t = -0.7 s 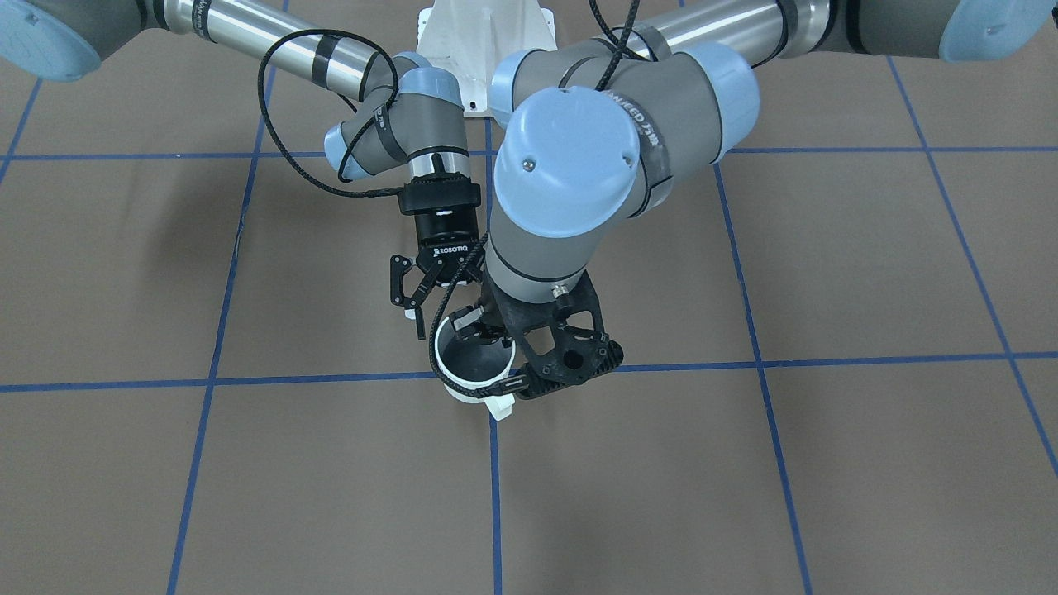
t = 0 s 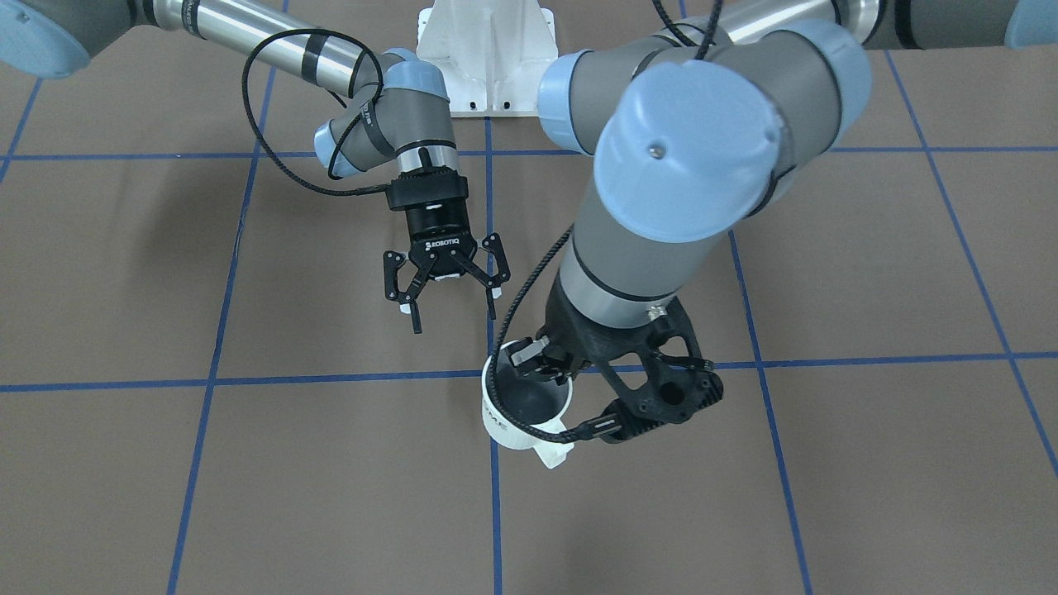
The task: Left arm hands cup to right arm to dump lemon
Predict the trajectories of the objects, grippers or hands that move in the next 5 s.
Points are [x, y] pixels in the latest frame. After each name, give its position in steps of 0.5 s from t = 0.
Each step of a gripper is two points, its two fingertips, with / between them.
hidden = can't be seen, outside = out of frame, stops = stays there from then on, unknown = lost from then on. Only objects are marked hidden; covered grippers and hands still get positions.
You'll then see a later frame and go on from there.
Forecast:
white mug: [527, 402] [646, 358] [765, 314] [857, 272] [867, 264] [876, 256] stops
robot's left gripper: [585, 371]/[582, 372] [732, 343]/[729, 344] [849, 288]/[846, 288] [908, 255]/[905, 255] [916, 245]/[914, 245] [916, 245]/[914, 245] [928, 244]/[909, 244] [1006, 241]/[948, 240] outside/[1036, 244] outside outside
robot's right gripper: [489, 325]/[419, 339] [432, 367]/[360, 386] [285, 413]/[209, 435] [100, 381]/[23, 410] [50, 359]/outside [48, 351]/outside [44, 342]/outside [23, 305]/outside outside outside outside

